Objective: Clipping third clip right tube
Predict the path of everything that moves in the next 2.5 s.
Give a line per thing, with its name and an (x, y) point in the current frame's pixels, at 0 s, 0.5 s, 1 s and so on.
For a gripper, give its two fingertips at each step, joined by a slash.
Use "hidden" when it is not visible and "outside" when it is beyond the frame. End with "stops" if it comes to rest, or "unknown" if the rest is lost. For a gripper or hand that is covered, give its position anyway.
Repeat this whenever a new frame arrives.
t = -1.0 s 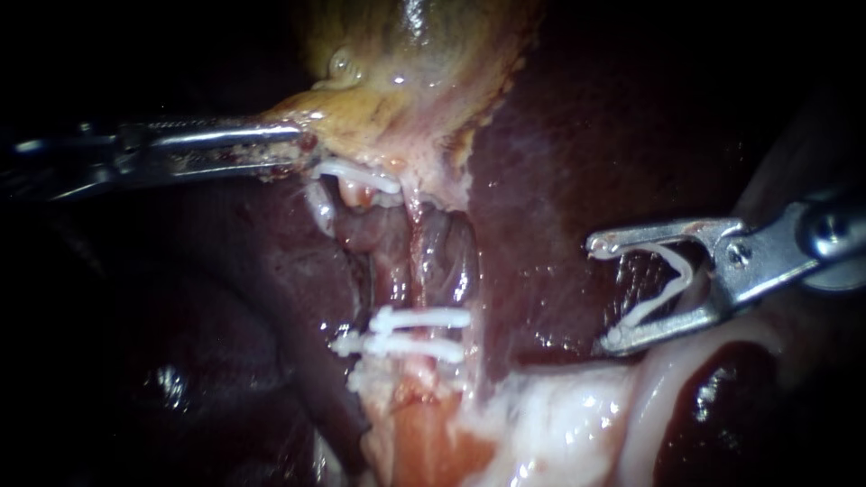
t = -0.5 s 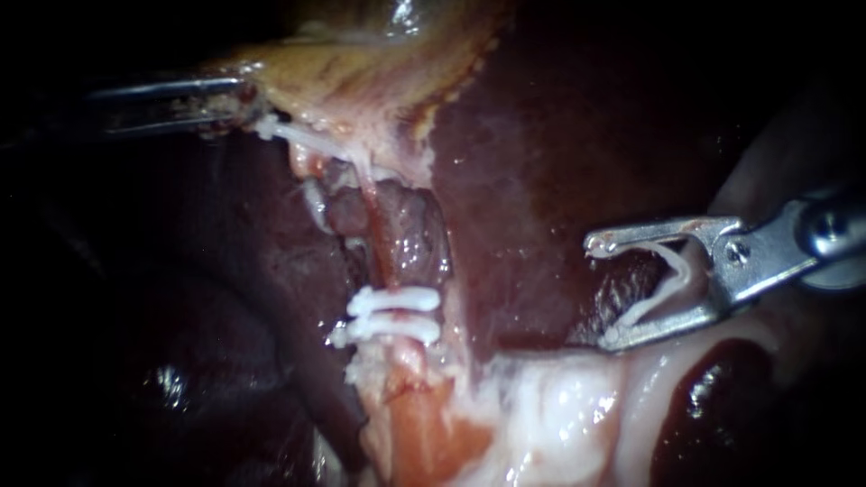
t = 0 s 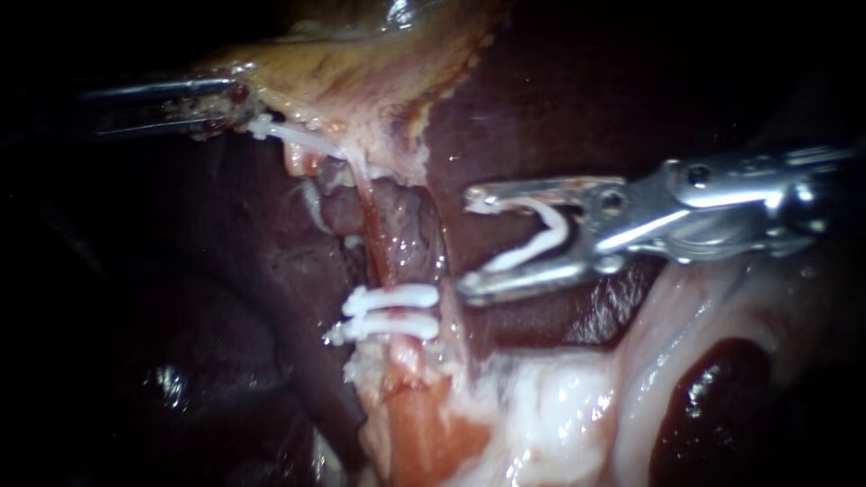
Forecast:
white surgical clip: (522, 231) (399, 216) (355, 213) (360, 195) (361, 178) (364, 174)
right gripper: (465, 198)/(459, 288) (357, 185)/(341, 261) (305, 182)/(284, 255) (302, 175)/(283, 230) (302, 169)/(291, 191) (306, 164)/(295, 187)

